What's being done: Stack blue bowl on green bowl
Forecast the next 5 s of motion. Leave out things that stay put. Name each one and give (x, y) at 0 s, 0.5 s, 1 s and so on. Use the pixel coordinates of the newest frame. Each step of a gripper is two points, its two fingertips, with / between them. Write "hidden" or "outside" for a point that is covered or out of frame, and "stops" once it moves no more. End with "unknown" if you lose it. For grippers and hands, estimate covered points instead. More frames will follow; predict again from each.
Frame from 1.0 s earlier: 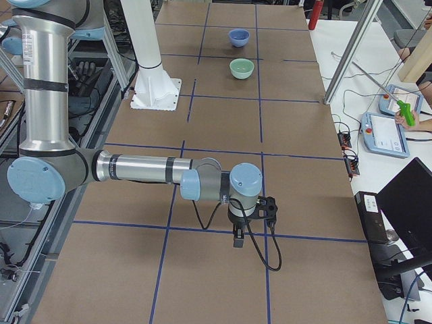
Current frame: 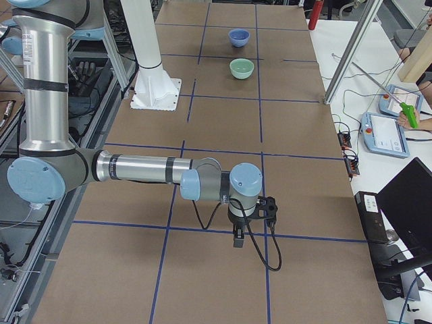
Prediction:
blue bowl: (239, 38) (239, 38) (239, 38) (239, 38) (239, 37) (242, 23) (244, 8) (244, 19) (242, 36) (244, 54) (244, 55)
right gripper: outside (244, 10)/(244, 7) (242, 19)/(242, 15) (239, 29)/(239, 25) (238, 34)/(238, 32) outside outside outside (240, 32)/(240, 30) (242, 49)/(242, 47) (242, 51)/(242, 49)

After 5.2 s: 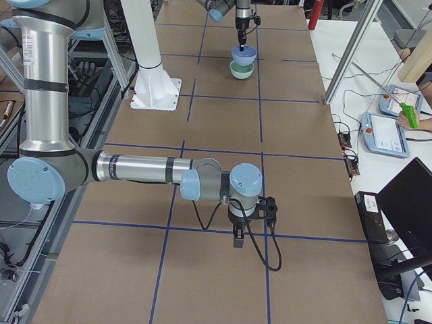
blue bowl: (244, 55) (242, 64) stops

